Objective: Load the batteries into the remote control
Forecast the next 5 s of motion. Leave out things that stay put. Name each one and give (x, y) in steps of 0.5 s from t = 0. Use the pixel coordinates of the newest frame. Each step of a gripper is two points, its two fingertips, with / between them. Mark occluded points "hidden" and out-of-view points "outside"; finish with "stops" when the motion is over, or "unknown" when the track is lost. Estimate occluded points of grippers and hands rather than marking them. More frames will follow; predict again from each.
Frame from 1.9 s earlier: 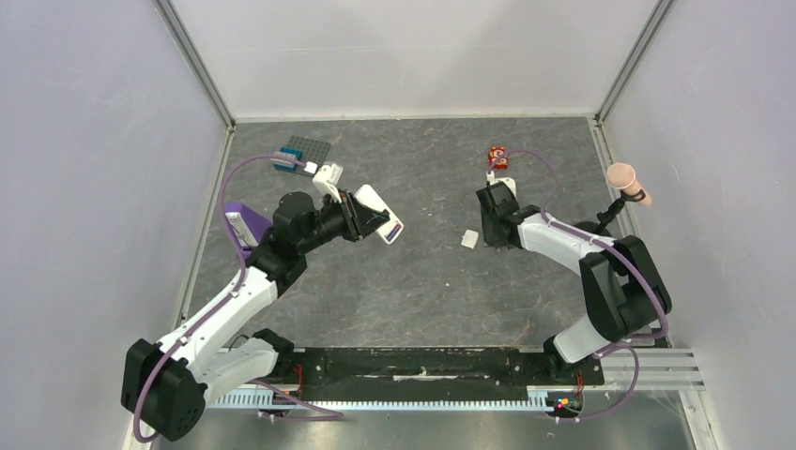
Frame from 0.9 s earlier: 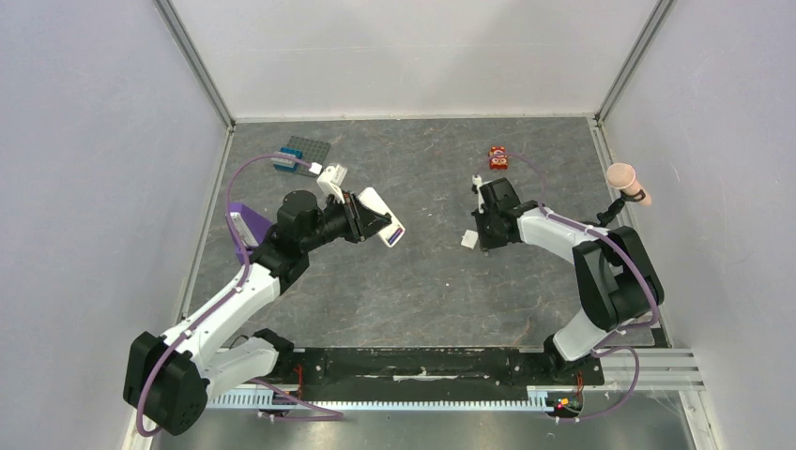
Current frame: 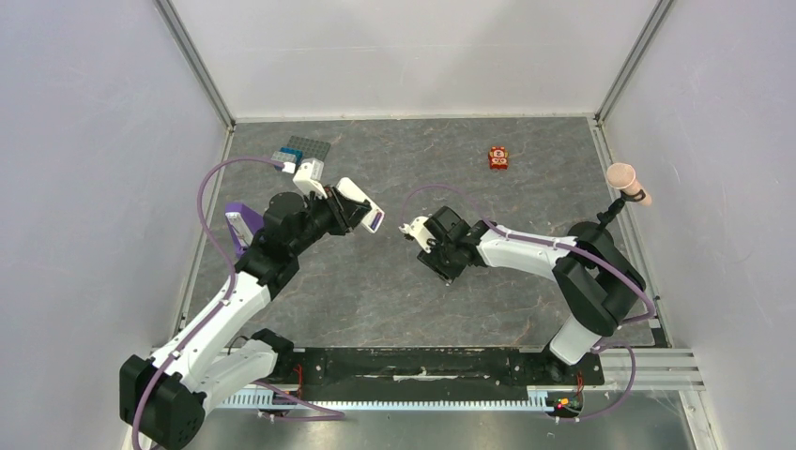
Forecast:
white remote control: (361, 205) (355, 208) (371, 221) (388, 235) (409, 250) (420, 257) (424, 261) (425, 262) (425, 263) (431, 251) (430, 212)
robot's left gripper: (364, 205)/(368, 205) (357, 207)/(361, 207) (359, 214)/(363, 213) (397, 244)/(400, 243) (423, 271)/(426, 270) (428, 272)/(430, 271) (430, 276)/(431, 275) (429, 277)/(431, 275) (430, 277)/(431, 276) (438, 256)/(439, 254) (438, 214)/(438, 213)
robot's right gripper: (442, 277)/(449, 268) (445, 281)/(450, 273) (447, 278)/(448, 277) (426, 273)/(427, 271) (434, 277)/(435, 275) (435, 291)/(435, 288) (433, 291)/(433, 288) (431, 292)/(431, 286) (424, 296)/(429, 275) (419, 252)/(447, 229) (429, 197)/(457, 209)

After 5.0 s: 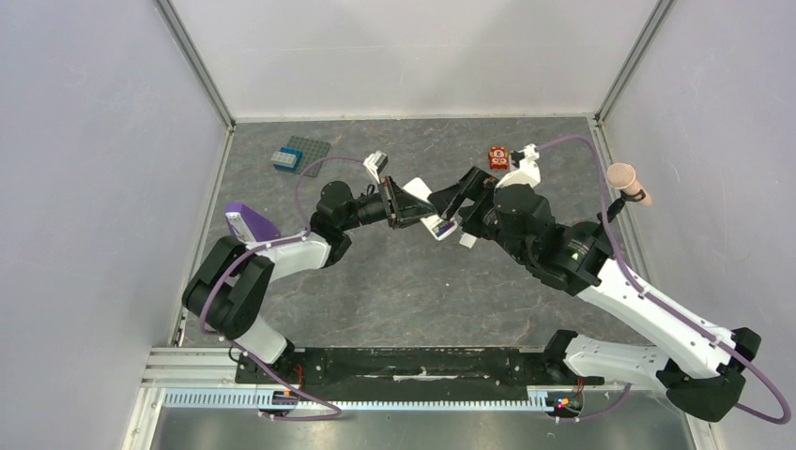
white remote control: (430, 209) (414, 195) (410, 193) (409, 193) (409, 194) (409, 196) stops
robot's left gripper: (437, 211)/(438, 209) (423, 194)/(422, 192) (418, 191)/(417, 189) (417, 190)/(416, 188) (418, 191)/(417, 189) (417, 195)/(416, 193) stops
robot's right gripper: (431, 195)/(459, 208) (451, 190)/(471, 213) (449, 184)/(465, 207) (439, 187)/(449, 201) (438, 185)/(451, 204) (437, 185)/(450, 203) (430, 193)/(441, 206) (426, 186)/(440, 204) (436, 190)/(443, 202) (433, 192)/(439, 201) (433, 197)/(440, 202)

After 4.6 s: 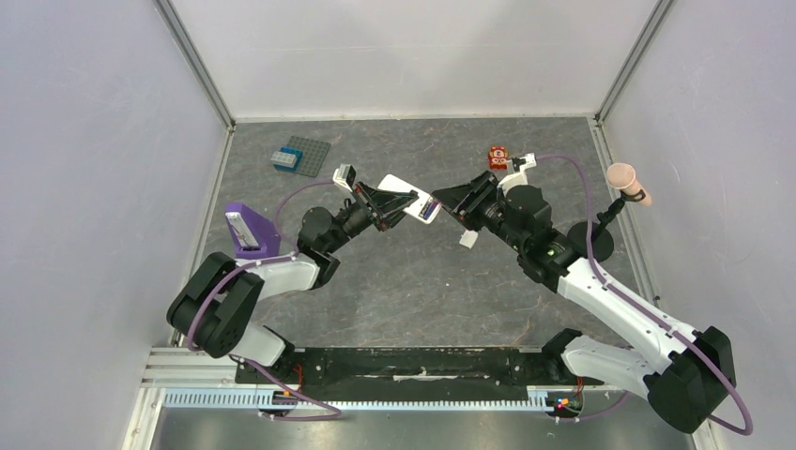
white remote control: (410, 199) (409, 203) (407, 208) (406, 211) (400, 209) (386, 209) (372, 214) stops
white battery cover: (469, 239) (469, 239) (469, 239) (469, 239) (469, 239) (469, 239) (469, 239) (469, 239) (469, 239) (467, 239) (451, 244)
robot's left gripper: (417, 196)/(416, 194) (417, 200)/(416, 197) (416, 205)/(416, 201) (417, 208)/(416, 204) (412, 204)/(412, 202) (397, 206)/(398, 205) (377, 211)/(379, 209) stops
robot's right gripper: (433, 194)/(439, 201) (432, 199)/(440, 202) (426, 209)/(438, 207) (426, 214)/(447, 206) (420, 214)/(450, 208) (424, 201)/(451, 199) (444, 232)/(471, 216) (460, 250)/(478, 229) (462, 248)/(477, 228) (468, 245)/(476, 234) (458, 252)/(467, 241)

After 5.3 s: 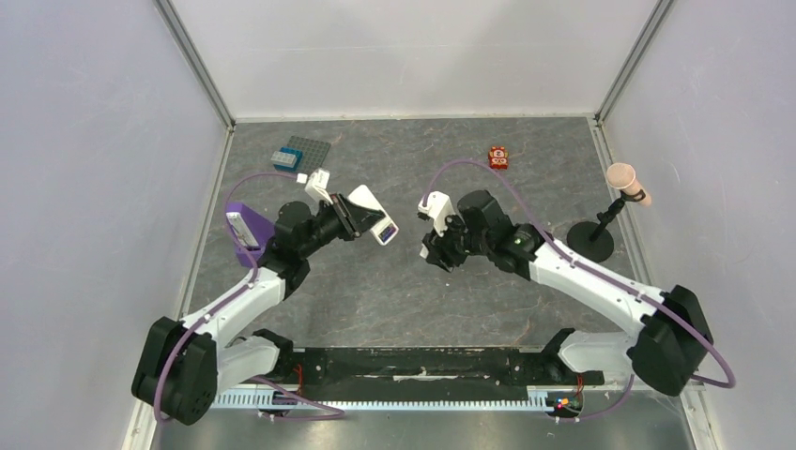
white remote control: (373, 215) (390, 223) (390, 225) (389, 224) (389, 224) (389, 225) (389, 226) (389, 226) (388, 225) (386, 222) (386, 218)
white battery cover: (427, 251) (408, 251) (400, 248) (399, 248) (399, 247) (398, 247) (397, 247) (396, 247) (396, 246) (397, 243) (401, 238)
robot's left gripper: (380, 213)/(383, 213) (396, 221)/(400, 222) (398, 221)/(401, 223) (396, 221)/(400, 223) (395, 220)/(399, 222) (396, 221)/(400, 223) (396, 223)/(400, 225) (396, 224)/(400, 225) (396, 224)/(400, 225) (398, 224)/(402, 224) (397, 217)/(399, 216)
robot's right gripper: (428, 258)/(437, 243) (408, 256)/(419, 241) (404, 254)/(416, 240) (402, 254)/(414, 240) (403, 253)/(415, 240) (402, 252)/(414, 239) (400, 252)/(413, 239) (399, 251)/(412, 238) (398, 249)/(412, 238) (393, 246)/(412, 231) (388, 237)/(416, 218)

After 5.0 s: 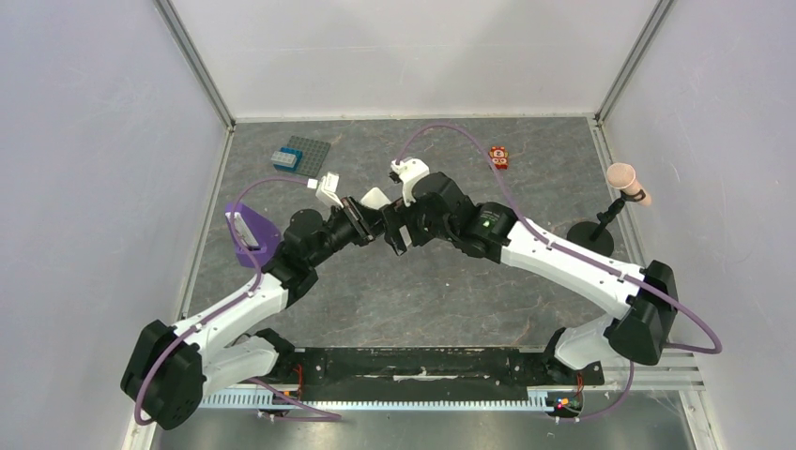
white remote control: (386, 218) (384, 214) (383, 210) (383, 211) (379, 207) (379, 208) (383, 212) (387, 217) (389, 227) (388, 231) (388, 235)
white battery cover: (402, 237) (402, 233) (400, 229) (400, 229) (397, 224) (397, 226) (399, 233) (399, 242) (398, 253) (394, 258) (394, 261)
robot's left gripper: (397, 216)/(399, 215) (393, 211)/(395, 210) (393, 208)/(394, 205) (392, 208)/(392, 205) (389, 203)/(389, 200) (391, 203)/(391, 201) (392, 210)/(393, 208) (397, 215)/(398, 216) (401, 227)/(402, 228) (402, 233)/(402, 234) (400, 238)/(400, 240)
robot's right gripper: (387, 236)/(416, 217) (410, 220)/(440, 218) (401, 216)/(418, 222) (401, 221)/(408, 224) (394, 217)/(400, 219) (389, 214)/(396, 217) (405, 220)/(420, 222) (396, 243)/(410, 235) (391, 250)/(400, 237) (389, 255)/(395, 241) (386, 257)/(387, 253)

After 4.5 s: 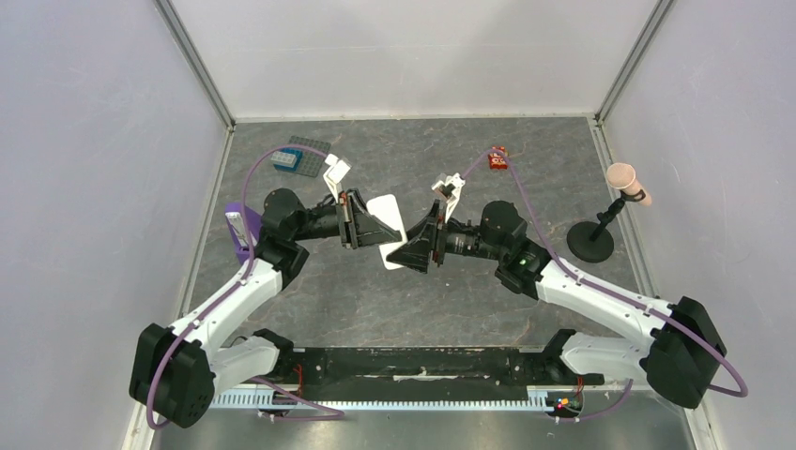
white remote control: (388, 231) (388, 235) (390, 233) (394, 233) (394, 229) (393, 220) (390, 215) (388, 211) (386, 207) (390, 214) (393, 220)
white battery cover: (394, 259) (394, 261) (397, 259) (398, 259) (400, 255) (402, 244) (400, 238) (399, 233) (397, 231) (398, 238) (399, 245)
robot's left gripper: (401, 234)/(401, 235) (400, 238)/(400, 240) (399, 234)/(400, 236) (401, 234)/(401, 234) (403, 231)/(404, 230) (399, 222)/(400, 220) (399, 216)/(399, 214) (398, 214)/(399, 211) (396, 209)/(396, 206) (399, 218)/(399, 215) (400, 223)/(401, 222)
robot's right gripper: (388, 255)/(394, 241) (386, 257)/(387, 253) (388, 253)/(390, 250) (389, 252)/(391, 250) (391, 243)/(397, 244) (394, 232)/(405, 236) (398, 234)/(405, 237) (398, 229)/(400, 230) (392, 225)/(394, 226) (400, 220)/(407, 225) (391, 238)/(398, 232)

